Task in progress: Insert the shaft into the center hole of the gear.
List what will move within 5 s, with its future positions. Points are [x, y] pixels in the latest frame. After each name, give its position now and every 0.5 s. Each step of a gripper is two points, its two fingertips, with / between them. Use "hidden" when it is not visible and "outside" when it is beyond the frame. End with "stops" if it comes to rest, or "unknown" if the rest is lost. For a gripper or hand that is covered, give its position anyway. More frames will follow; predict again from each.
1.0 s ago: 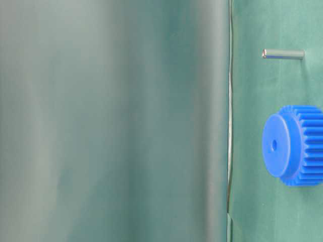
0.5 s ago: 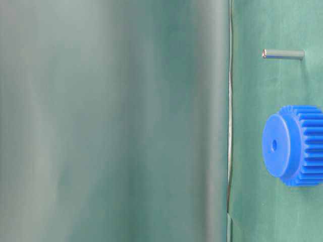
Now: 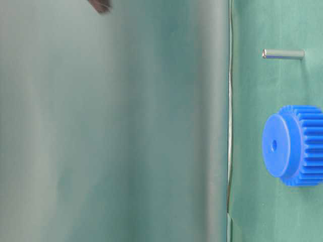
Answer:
metal shaft: [283, 54] [283, 54] [283, 54] [282, 54] [273, 55] [236, 55] [190, 64] [197, 110] [201, 141] [241, 145] [251, 145]
black robot gripper: [109, 9]/[103, 12] [195, 34]/[181, 38] [257, 50]/[238, 52] [276, 57]/[260, 58] [263, 62]/[256, 62] [222, 64]/[217, 63] [177, 73]/[174, 71] [183, 119]/[180, 117] [187, 150]/[184, 147] [228, 158]/[225, 154] [238, 159]/[235, 155]

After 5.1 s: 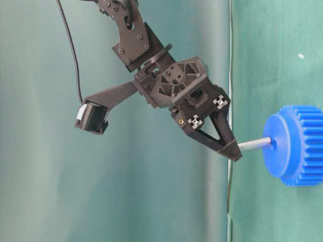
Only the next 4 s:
metal shaft: [251, 145] [254, 146] [258, 147] [260, 149] [266, 152] [285, 147] stops
black robot gripper: [238, 159]/[235, 155] [243, 160]/[240, 156] [248, 161]/[245, 157] [251, 163]/[248, 159] [256, 165]/[253, 161] [272, 157]/[267, 153] [269, 158]/[264, 154] [256, 158]/[246, 154] [193, 124]/[188, 121]

